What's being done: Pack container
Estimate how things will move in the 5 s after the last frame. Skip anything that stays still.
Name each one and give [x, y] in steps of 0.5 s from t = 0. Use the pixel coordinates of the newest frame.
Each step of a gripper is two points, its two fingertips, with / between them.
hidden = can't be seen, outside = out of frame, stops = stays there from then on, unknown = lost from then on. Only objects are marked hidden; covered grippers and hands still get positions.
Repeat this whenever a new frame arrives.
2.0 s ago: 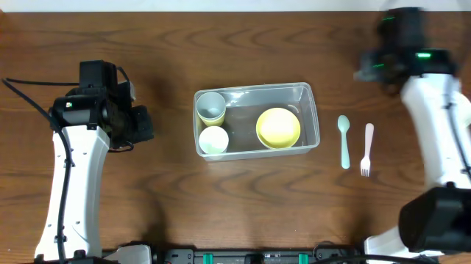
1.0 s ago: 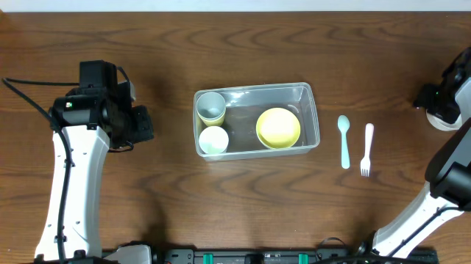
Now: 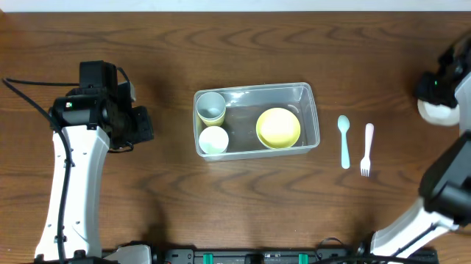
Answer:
white bowl: [439, 106] [324, 67] hidden [281, 125] [280, 129] [280, 129] [280, 129] [280, 129] [282, 126] [288, 117] [292, 108]
clear plastic container: [257, 121] [257, 121] [257, 121] [257, 121] [257, 121] [257, 121] [257, 121] [257, 121] [257, 120] [261, 117] [266, 114]
robot's right gripper: [422, 90]/[422, 90] [305, 82]/[305, 82] [273, 119]/[273, 119] [264, 136]/[267, 132] [263, 134]/[267, 130] [258, 136]/[259, 135] [254, 144]/[255, 143] [257, 148]/[259, 147] [264, 145]/[265, 144] [273, 130]/[273, 129] [273, 113]/[274, 112]

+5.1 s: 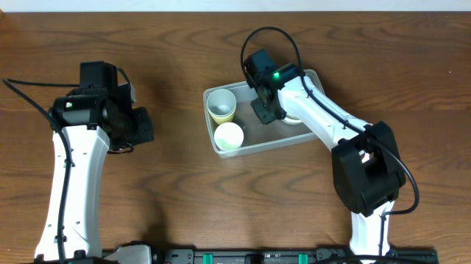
clear plastic container: [267, 113] [269, 112] [269, 112] [267, 113] [259, 115] [256, 115] stops
robot's right gripper: [272, 110]/[274, 110] [297, 79]/[301, 78] [348, 98]/[353, 98] [334, 123]/[339, 123] [324, 133]/[328, 133] [321, 130]/[325, 130] [386, 117]/[410, 127] [385, 155]/[420, 172] [363, 148]/[393, 160] [358, 150]/[385, 161] [366, 150]/[382, 156]

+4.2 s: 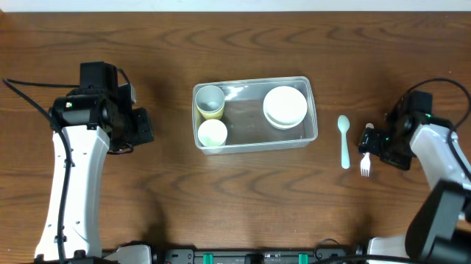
pink plastic fork: [367, 150] [370, 150] [372, 151] [375, 151] [360, 131] [340, 105] [300, 100] [258, 123] [259, 133] stops
robot's right gripper: [360, 149]/[388, 161] [360, 149]/[386, 159] [368, 152]/[380, 156] [371, 153]/[377, 156] [373, 154]/[375, 155] [369, 127]/[372, 127] [279, 111]/[280, 109] [260, 128]/[261, 125] [260, 137]/[262, 123] [299, 85]/[318, 72] [353, 104]/[376, 106]

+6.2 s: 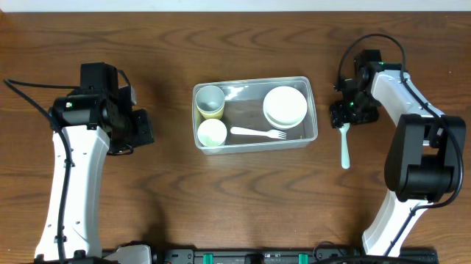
mint plastic spoon: [344, 141] [344, 141] [345, 141] [347, 141] [349, 141] [337, 119] [288, 108] [269, 125] [258, 143] stops
robot's left gripper: [135, 142]/[151, 136] [135, 142]/[151, 136] [135, 142]/[151, 136] [135, 142]/[151, 136] [135, 142]/[151, 136] [135, 141]/[151, 136] [135, 141]/[151, 136] [135, 141]/[151, 136] [135, 141]/[151, 135] [139, 124]/[172, 118] [136, 91]/[176, 87]
robot's right gripper: [334, 126]/[355, 122] [333, 129]/[355, 126] [336, 126]/[353, 123] [340, 123]/[349, 121] [340, 123]/[349, 121] [347, 94]/[357, 92] [271, 102]/[276, 92] [252, 122]/[254, 112] [250, 126]/[255, 109] [292, 74]/[319, 61] [372, 66]/[414, 70]

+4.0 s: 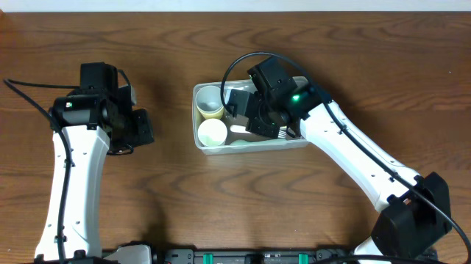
robot's left gripper: [135, 141]/[151, 135] [139, 124]/[172, 118] [136, 91]/[176, 87] [120, 107]/[164, 101] [113, 173]/[155, 166] [111, 177]/[153, 168] stops
robot's right gripper: [250, 126]/[255, 109] [292, 74]/[319, 61] [372, 66]/[414, 70] [378, 81]/[423, 89] [377, 151]/[423, 162] [372, 168]/[417, 180] [372, 171]/[416, 182] [358, 153]/[402, 156] [342, 144]/[384, 141] [340, 148]/[381, 145] [340, 148]/[381, 145]

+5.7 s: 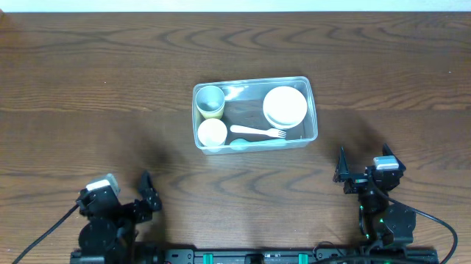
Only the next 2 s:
robot's left gripper: [107, 184]/[145, 172] [110, 150]/[146, 140] [123, 153]/[157, 145] stops

